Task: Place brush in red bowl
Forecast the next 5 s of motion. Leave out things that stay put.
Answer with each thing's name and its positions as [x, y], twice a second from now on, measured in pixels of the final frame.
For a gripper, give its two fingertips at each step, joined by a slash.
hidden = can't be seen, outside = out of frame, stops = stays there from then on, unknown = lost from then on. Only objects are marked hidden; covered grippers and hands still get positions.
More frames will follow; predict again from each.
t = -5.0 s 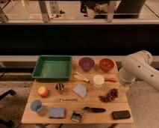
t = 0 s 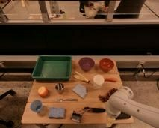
robot's right gripper: [109, 124]/[105, 104] [107, 124]/[104, 104] [106, 122]/[103, 103] [111, 115]/[107, 95] [111, 113]/[107, 93] [107, 116]/[102, 96] [103, 119]/[97, 99] [100, 120]/[94, 100] [100, 120]/[95, 100] [100, 119]/[94, 101] [100, 119]/[95, 102]

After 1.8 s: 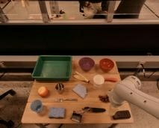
black-handled brush: [87, 113] [87, 113] [87, 113] [87, 113] [87, 113] [87, 113] [87, 113] [87, 111] [87, 108] [86, 105] [86, 102]
robot's right gripper: [111, 113]/[107, 93] [110, 114]/[105, 94] [104, 118]/[99, 98] [101, 119]/[96, 100] [100, 120]/[95, 101] [100, 120]/[94, 101] [99, 118]/[95, 102] [99, 117]/[95, 103] [99, 112]/[97, 107] [98, 108]/[98, 107] [98, 104]/[97, 102]

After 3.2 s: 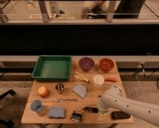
black-handled brush: [87, 113] [87, 110] [86, 107] [86, 104] [86, 101] [86, 98] [85, 95] [85, 92] [85, 89] [85, 85] [84, 82]
gray wedge-shaped sponge: [80, 91] [80, 90] [81, 90] [81, 89] [81, 89] [81, 89] [81, 88] [81, 88] [81, 87] stops
robot's right gripper: [100, 119]/[95, 102] [99, 115]/[96, 105] [98, 110]/[97, 108] [98, 107]/[98, 105] [97, 101]/[97, 100] [95, 97]/[95, 96] [94, 92]/[94, 90] [91, 85]/[91, 84] [91, 82]/[91, 80] [91, 79]/[91, 77] [91, 75]/[91, 73]

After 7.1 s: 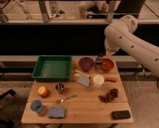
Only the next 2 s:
black-handled brush: [100, 60] [109, 57] [111, 57] [110, 59] [109, 61]
robot's right gripper: [108, 51]/[108, 49] [119, 49]/[119, 47] [118, 48]/[118, 47] [117, 52]/[117, 51] [114, 54]/[114, 53]

